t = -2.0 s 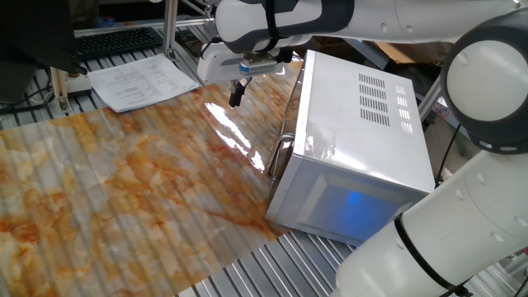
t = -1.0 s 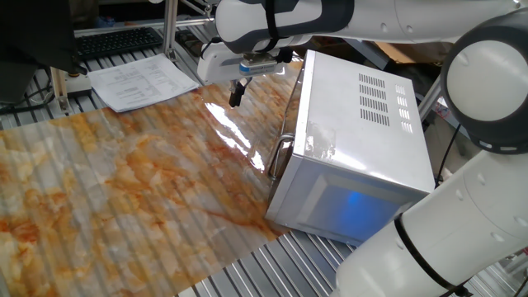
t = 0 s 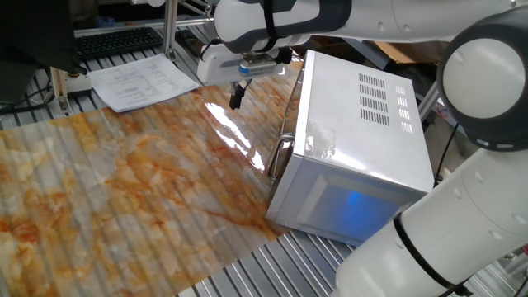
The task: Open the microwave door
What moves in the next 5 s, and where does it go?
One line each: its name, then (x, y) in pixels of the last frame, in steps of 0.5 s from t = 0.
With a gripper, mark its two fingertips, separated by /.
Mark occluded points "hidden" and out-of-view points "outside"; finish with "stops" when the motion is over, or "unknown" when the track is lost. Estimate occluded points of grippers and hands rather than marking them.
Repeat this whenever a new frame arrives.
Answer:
gripper: (235, 107)/(234, 107) (235, 114)/(235, 114) (235, 114)/(235, 114) (235, 114)/(235, 114) (235, 114)/(235, 114) (236, 115)/(236, 115) (237, 116)/(237, 116) (241, 120)/(241, 120) (248, 131)/(248, 131) (255, 139)/(255, 139) (257, 139)/(257, 139)

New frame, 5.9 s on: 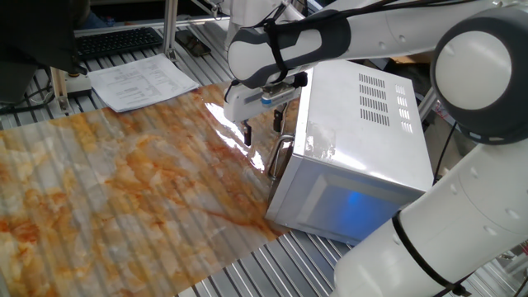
gripper: (257, 139)/(257, 139) (278, 133)/(253, 146) (284, 140)/(261, 153) (284, 140)/(260, 154) (283, 140)/(260, 154) (282, 142)/(260, 156) (282, 143)/(260, 157) (282, 143)/(260, 157) (282, 143)/(260, 157) (276, 146)/(274, 147) (271, 145)/(268, 146)

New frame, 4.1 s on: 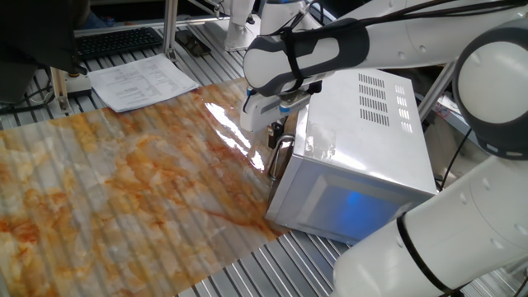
gripper: (282, 143)/(260, 157) (276, 146)/(274, 147) (268, 145)/(265, 147) (260, 147)/(259, 148) (260, 148)/(259, 148) (263, 145)/(256, 149) (263, 145)/(256, 149) (267, 143)/(252, 151) (278, 142)/(253, 156) stops

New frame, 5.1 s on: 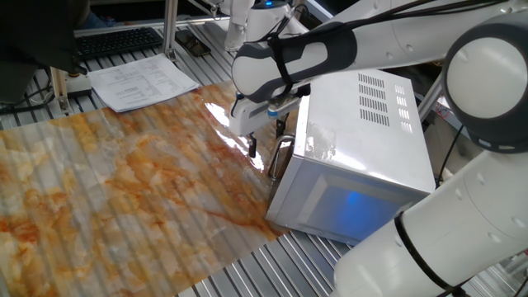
gripper: (278, 141)/(255, 156) (281, 141)/(258, 156) (282, 141)/(259, 156) (283, 141)/(260, 156) (283, 141)/(260, 157) (283, 141)/(260, 157) (283, 141)/(260, 157) (273, 147)/(273, 147) (269, 151)/(269, 151) stops

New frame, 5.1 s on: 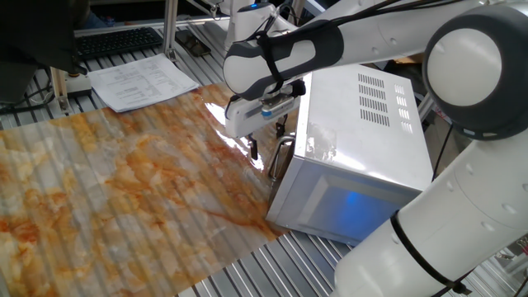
gripper: (268, 152)/(268, 152) (278, 146)/(259, 157) (279, 146)/(252, 157) (281, 148)/(253, 158) (284, 148)/(255, 157) (285, 145)/(256, 155) (284, 145)/(256, 155) (284, 145)/(256, 155) (281, 145)/(251, 151) (276, 143)/(245, 148) (270, 138)/(239, 145)

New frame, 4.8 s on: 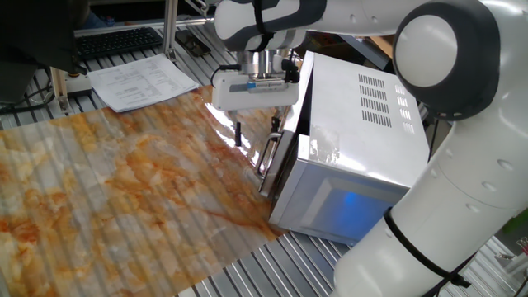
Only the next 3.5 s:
gripper: (272, 142)/(241, 146) (268, 134)/(238, 142) (262, 124)/(233, 133) (259, 110)/(230, 120) (260, 107)/(231, 117) (260, 107)/(231, 117) (260, 107)/(231, 117) (250, 98)/(250, 98)

